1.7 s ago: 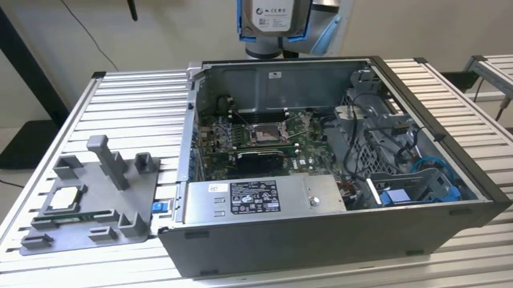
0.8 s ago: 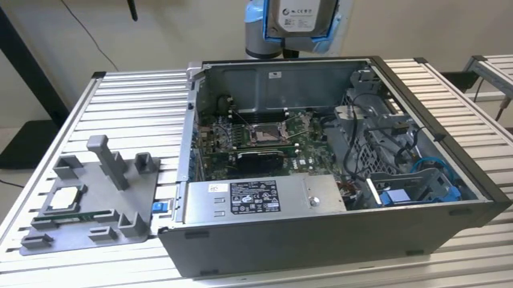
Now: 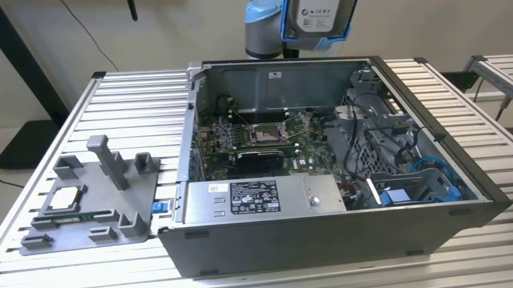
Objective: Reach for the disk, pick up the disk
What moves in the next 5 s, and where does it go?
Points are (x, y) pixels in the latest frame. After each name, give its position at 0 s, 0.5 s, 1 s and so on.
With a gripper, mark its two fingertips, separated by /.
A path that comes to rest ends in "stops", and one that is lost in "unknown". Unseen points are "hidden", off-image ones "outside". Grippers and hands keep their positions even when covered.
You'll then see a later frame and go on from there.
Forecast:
hard disk in blue caddy: (320, 2) (328, 2) (339, 2) (352, 2) (357, 2) (361, 2) (366, 2) (371, 2) (373, 2) stops

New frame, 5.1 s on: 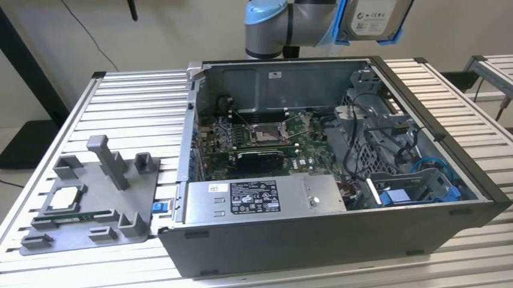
hard disk in blue caddy: (377, 2) (379, 2) (381, 3) (384, 3) (387, 4) (390, 5) (393, 7) (395, 9) (398, 11) (403, 16) (408, 21)
gripper: outside outside outside outside outside outside (377, 1)/(377, 1) (381, 5)/(381, 5) (385, 9)/(385, 9) (389, 13)/(389, 13) (393, 19)/(393, 19)

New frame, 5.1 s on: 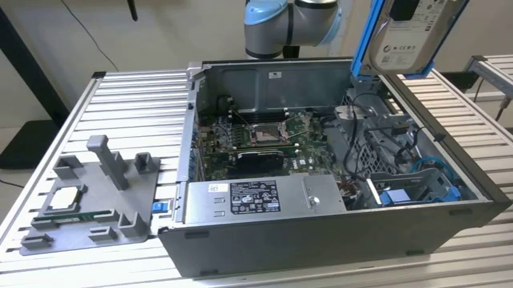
hard disk in blue caddy: (409, 22) (413, 29) (418, 37) (424, 46) (430, 56) (436, 65) (441, 78) (446, 90) (451, 103) (454, 115) (451, 124)
gripper: (393, 20)/(393, 20) (396, 27)/(396, 27) (398, 35)/(398, 35) (403, 45)/(403, 45) (409, 54)/(409, 54) (416, 67)/(416, 67) (424, 81)/(424, 81) (431, 98)/(431, 98) (435, 113)/(435, 113) (434, 122)/(434, 122) (432, 130)/(432, 130)

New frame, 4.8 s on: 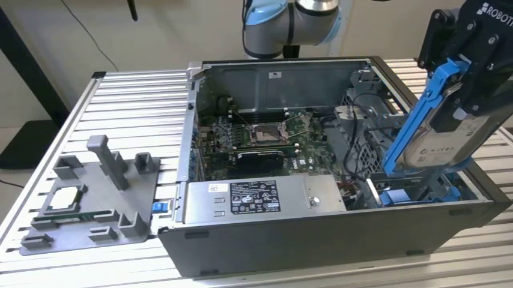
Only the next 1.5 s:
hard disk in blue caddy: (452, 121) (449, 128) (445, 133) (442, 138)
gripper: (433, 127)/(433, 127) (430, 134)/(430, 134) (426, 140)/(426, 140) (424, 143)/(424, 143)

